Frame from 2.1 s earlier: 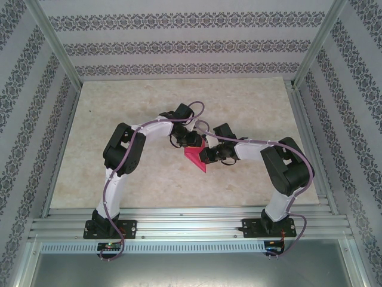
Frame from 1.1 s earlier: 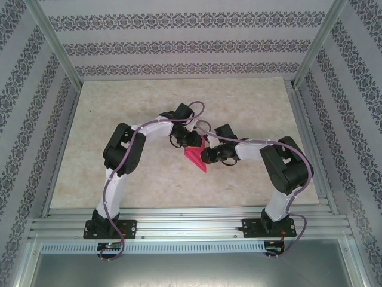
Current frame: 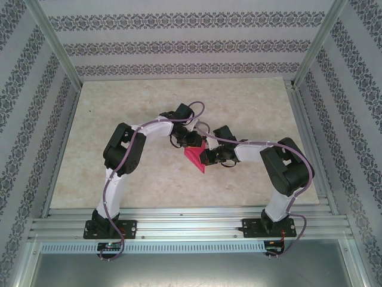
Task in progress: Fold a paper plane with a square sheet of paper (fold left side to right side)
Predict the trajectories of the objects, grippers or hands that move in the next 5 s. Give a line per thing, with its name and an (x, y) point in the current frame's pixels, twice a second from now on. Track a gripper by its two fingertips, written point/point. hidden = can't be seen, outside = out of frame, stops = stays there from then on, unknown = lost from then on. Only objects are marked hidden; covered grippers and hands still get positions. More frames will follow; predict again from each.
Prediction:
robot's left gripper: (196, 147)/(200, 147) (196, 147)/(200, 147) (196, 147)/(200, 147) (196, 147)/(200, 147) (196, 147)/(200, 147) (190, 141)/(197, 140) (188, 147)/(193, 146) (191, 151)/(196, 150) (190, 152)/(195, 151) (188, 156)/(193, 155) (188, 156)/(192, 155)
robot's right gripper: (200, 160)/(200, 160) (200, 160)/(200, 160) (200, 160)/(200, 160) (200, 159)/(200, 159) (199, 159)/(199, 159) (198, 159)/(198, 159) (197, 159)/(197, 159) (196, 159)/(196, 159) (196, 158)/(196, 158) (196, 158)/(196, 158) (199, 154)/(204, 154)

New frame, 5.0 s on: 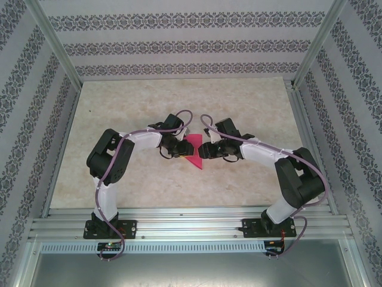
robot's left gripper: (188, 156)/(192, 155) (188, 156)/(192, 155) (188, 156)/(192, 155) (188, 156)/(193, 155) (190, 149)/(195, 148) (196, 160)/(200, 159) (193, 160)/(197, 160) (182, 152)/(187, 151) (176, 142)/(181, 141) (189, 157)/(193, 157) (189, 157)/(194, 156)
robot's right gripper: (199, 154)/(204, 153) (195, 164)/(198, 164) (194, 169)/(196, 169) (197, 170)/(198, 170) (198, 170)/(198, 170) (198, 170)/(198, 170) (198, 170)/(198, 170) (199, 170)/(199, 170) (199, 170)/(199, 170) (199, 170)/(199, 170) (202, 167)/(202, 167)

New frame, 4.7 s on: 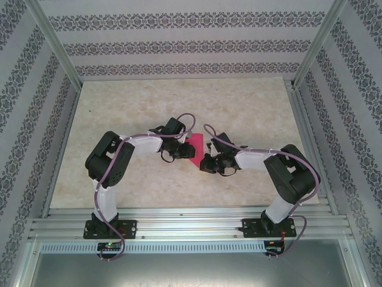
robot's left gripper: (189, 157)/(194, 156) (190, 157)/(194, 156) (190, 156)/(194, 156) (191, 156)/(195, 156) (191, 156)/(195, 156) (191, 156)/(195, 156) (190, 156)/(195, 156) (186, 148)/(194, 148) (180, 148)/(189, 146) (186, 151)/(192, 149) (190, 150)/(192, 149)
robot's right gripper: (200, 169)/(200, 169) (196, 164)/(196, 164) (197, 164)/(197, 164) (206, 171)/(206, 171) (202, 161)/(202, 161) (202, 166)/(202, 166) (208, 162)/(209, 162) (202, 156)/(204, 157) (203, 157)/(205, 157) (203, 157)/(205, 157) (202, 152)/(211, 152)

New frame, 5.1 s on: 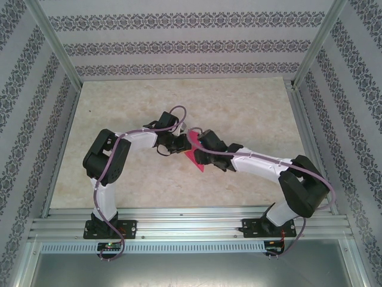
robot's left gripper: (190, 150)/(192, 149) (190, 150)/(192, 149) (190, 150)/(192, 149) (180, 143)/(189, 140) (177, 142)/(185, 140) (191, 153)/(196, 152) (195, 151)/(201, 150) stops
robot's right gripper: (198, 155)/(207, 153) (195, 164)/(202, 160) (198, 164)/(201, 161) (197, 157)/(197, 157) (203, 164)/(203, 164) (207, 163)/(207, 163) (207, 163)/(207, 163) (205, 164)/(206, 163) (206, 158)/(210, 158) (204, 149)/(207, 150) (206, 150)/(206, 150)

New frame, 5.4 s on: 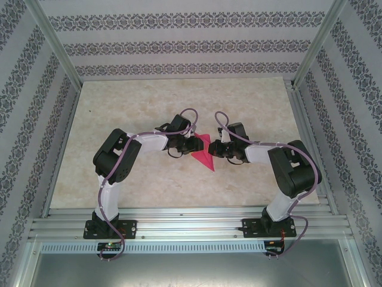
robot's left gripper: (197, 151)/(203, 150) (197, 151)/(203, 150) (197, 151)/(203, 149) (199, 151)/(204, 150) (206, 148)/(210, 148) (207, 148)/(209, 148) (199, 151)/(202, 150) (203, 147)/(206, 146) stops
robot's right gripper: (208, 150)/(208, 150) (209, 150)/(209, 150) (209, 152)/(209, 152) (209, 152)/(209, 152) (209, 152)/(209, 152) (209, 152)/(209, 152) (209, 152)/(209, 152) (209, 152)/(209, 152) (208, 152)/(209, 152) (209, 148)/(211, 149) (205, 162)/(208, 162)

